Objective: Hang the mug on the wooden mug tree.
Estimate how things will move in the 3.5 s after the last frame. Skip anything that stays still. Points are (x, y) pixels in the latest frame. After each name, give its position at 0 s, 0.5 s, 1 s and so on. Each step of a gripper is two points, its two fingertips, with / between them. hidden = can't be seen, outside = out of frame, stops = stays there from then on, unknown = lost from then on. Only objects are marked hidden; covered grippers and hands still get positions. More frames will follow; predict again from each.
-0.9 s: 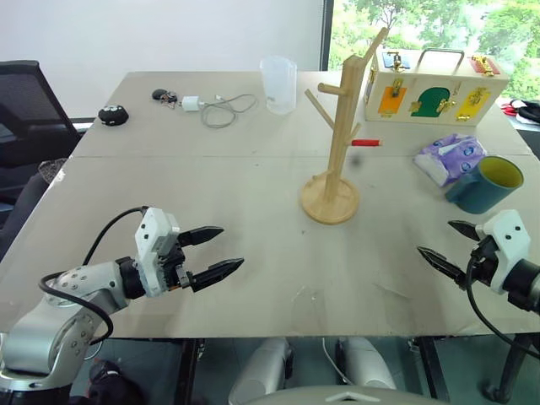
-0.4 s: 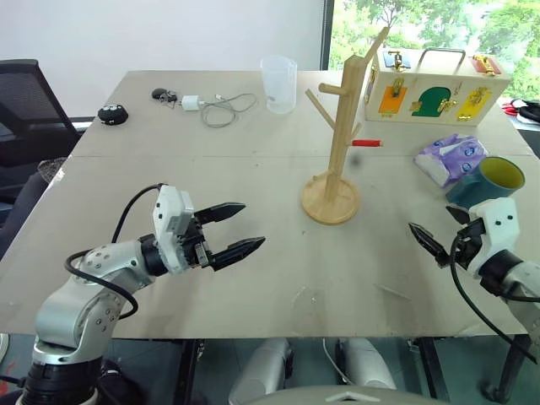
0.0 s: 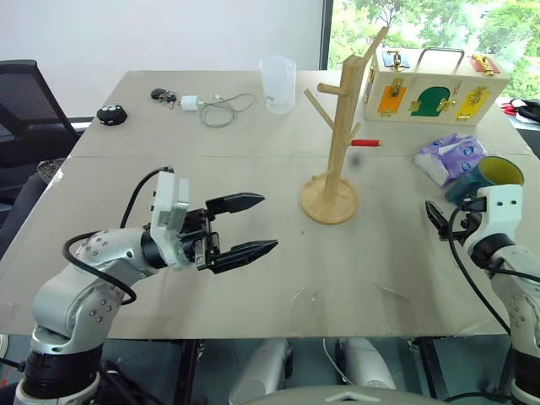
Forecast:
blue mug with yellow interior: (485, 184) (483, 183) (478, 181) (434, 146) (407, 138) (378, 149) (365, 162) (367, 170)
left gripper: (265, 197)/(278, 242) (263, 194)/(275, 241) (260, 196)/(273, 244) (231, 192)/(245, 240) (214, 194)/(228, 242) (208, 199)/(222, 245) (215, 205)/(232, 243) (223, 209)/(243, 242)
right gripper: (465, 195)/(425, 201) (464, 187)/(420, 192) (482, 182)/(442, 183) (435, 156)/(400, 167) (404, 151)/(374, 167) (375, 155)/(347, 171) (388, 172)/(367, 191) (416, 190)/(402, 211)

